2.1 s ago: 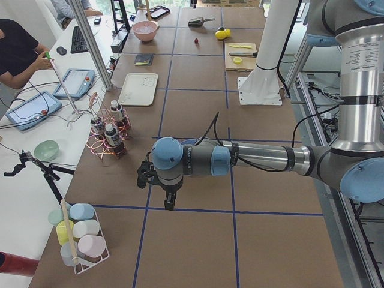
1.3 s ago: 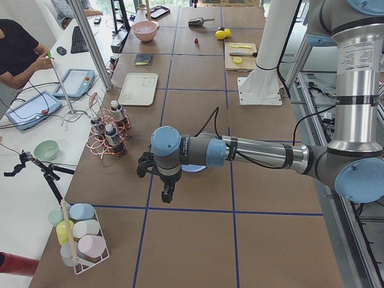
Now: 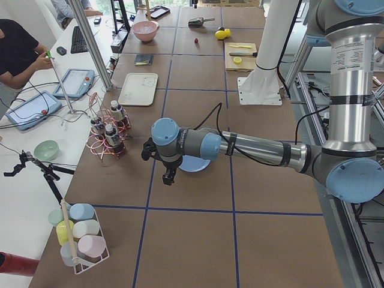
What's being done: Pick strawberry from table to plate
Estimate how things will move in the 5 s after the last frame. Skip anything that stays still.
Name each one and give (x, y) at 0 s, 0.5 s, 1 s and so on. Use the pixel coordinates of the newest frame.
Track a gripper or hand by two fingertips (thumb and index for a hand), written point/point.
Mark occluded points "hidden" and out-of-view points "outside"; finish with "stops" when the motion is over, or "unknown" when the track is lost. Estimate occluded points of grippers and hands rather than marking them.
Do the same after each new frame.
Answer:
blue plate: (193, 155) (193, 155) (193, 155) (193, 155) (193, 155) (193, 155) (193, 155) (193, 150) (191, 131) (190, 113) (191, 100)
robot's left gripper: (172, 181)/(180, 162) (181, 170)/(191, 155) (185, 174)/(193, 160) (184, 178)/(192, 164) (184, 177)/(190, 165) (184, 175)/(190, 166) (185, 174)/(189, 167) (186, 173)/(190, 167) (187, 164)/(188, 163) (185, 132)/(185, 131) (197, 98)/(196, 97)

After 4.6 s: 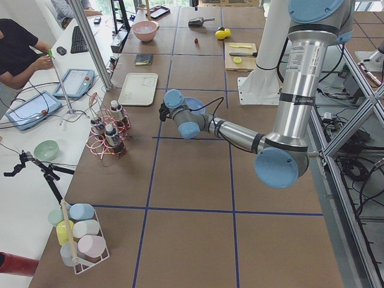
blue plate: (190, 109) (192, 97) (194, 86) stops
robot's left gripper: (187, 124)/(187, 123) (198, 94)/(198, 93) (200, 96)/(200, 95) (200, 98)/(200, 97) (202, 99)/(199, 91) (203, 97)/(199, 88) stops
robot's right gripper: (196, 11)/(193, 8) (196, 11)/(194, 8) (197, 11)/(194, 8) (197, 11)/(194, 8) (198, 15)/(195, 12) (196, 28)/(195, 24) (196, 38)/(195, 33) (196, 41)/(196, 36) (196, 42)/(196, 37) (196, 43)/(196, 39) (197, 43)/(196, 41)

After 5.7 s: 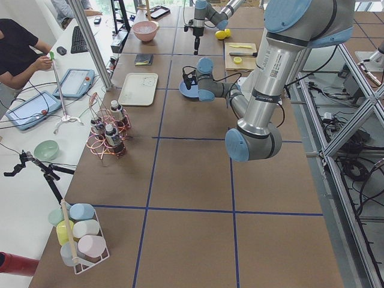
red strawberry: (196, 53) hidden hidden hidden hidden hidden hidden hidden (194, 86) stops
reacher stick with green handle: (60, 91) (59, 88) (59, 84) (59, 85) (59, 85) (59, 87) (61, 88) (64, 84) (67, 81) (70, 81) (72, 81)
robot's left gripper: (200, 91)/(197, 81) (193, 95)/(189, 84) (188, 103)/(184, 88) (188, 103)/(183, 88) (187, 104)/(183, 89) (187, 105)/(183, 90) (188, 110)/(184, 95) (185, 127)/(185, 111) (170, 148)/(176, 133) (166, 165)/(177, 149) (182, 192)/(190, 173)
robot's right gripper: (196, 55)/(196, 54) (197, 71)/(198, 70) (193, 87)/(194, 85) (193, 89)/(195, 87) (194, 90)/(196, 87) (193, 90)/(197, 85) (194, 79)/(198, 72) (195, 48)/(197, 43) (189, 26)/(189, 21) (186, 13)/(184, 8) (187, 11)/(186, 6)

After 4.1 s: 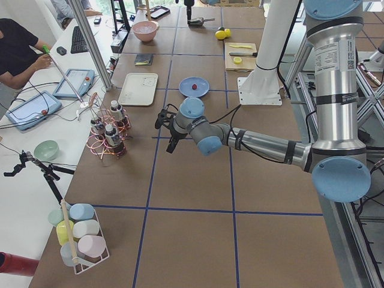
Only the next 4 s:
human hand on the left: (49, 55)/(52, 59) (47, 55)/(52, 60) (45, 55)/(52, 61) (44, 55)/(52, 63) (44, 56)/(53, 65) (42, 55)/(52, 64) (41, 53)/(50, 62) stops
robot's left gripper: (169, 150)/(176, 134) (167, 168)/(178, 151) (184, 194)/(192, 175) (192, 204)/(196, 183) (189, 204)/(192, 182) (188, 204)/(192, 182) (184, 202)/(189, 181) stops
robot's right gripper: (189, 25)/(188, 19) (186, 12)/(184, 7) (188, 11)/(186, 6) (190, 11)/(188, 7) (193, 12)/(191, 7) stops

